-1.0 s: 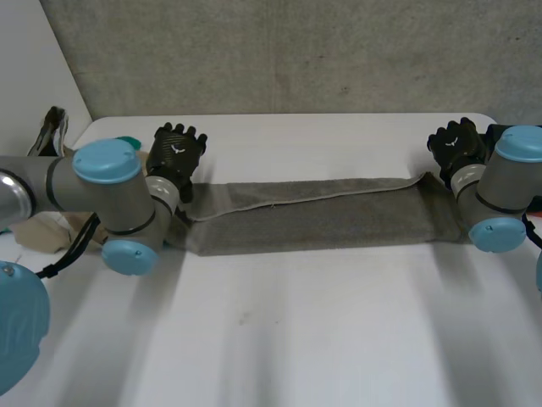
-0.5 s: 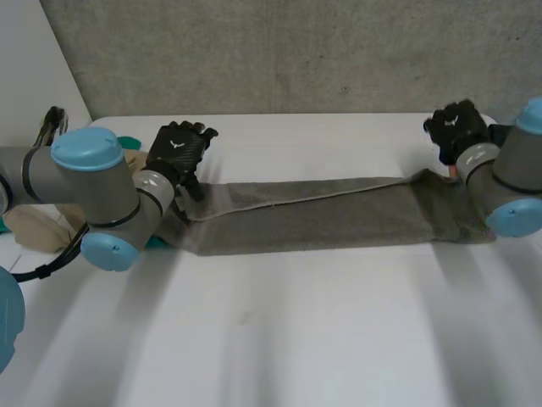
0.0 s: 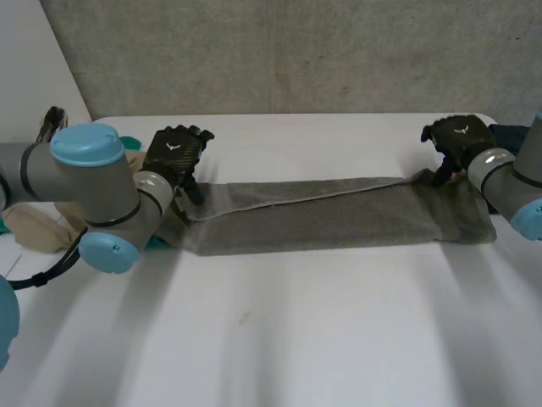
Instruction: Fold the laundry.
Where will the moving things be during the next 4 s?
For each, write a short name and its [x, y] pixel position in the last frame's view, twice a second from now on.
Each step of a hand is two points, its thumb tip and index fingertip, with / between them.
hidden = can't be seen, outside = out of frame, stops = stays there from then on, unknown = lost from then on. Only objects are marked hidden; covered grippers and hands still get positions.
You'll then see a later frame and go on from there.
gray towel: [323, 215] [323, 215] [324, 211] [325, 206] [326, 201] [305, 193] [278, 184] [280, 203] [285, 204]
left robot hand: [200, 201]/[212, 137] [196, 203]/[209, 136] [189, 192]/[198, 136] [180, 177]/[185, 137] [171, 162]/[173, 137] [162, 183]/[164, 161] [153, 212]/[157, 190] [147, 258]/[152, 220] [142, 252]/[153, 220]
right robot hand: [435, 184]/[423, 139] [430, 190]/[425, 152] [440, 167]/[435, 137] [453, 138]/[448, 115] [467, 108]/[461, 93] [452, 143]/[444, 129] [429, 194]/[421, 181] [429, 231]/[420, 215] [431, 248]/[423, 211]

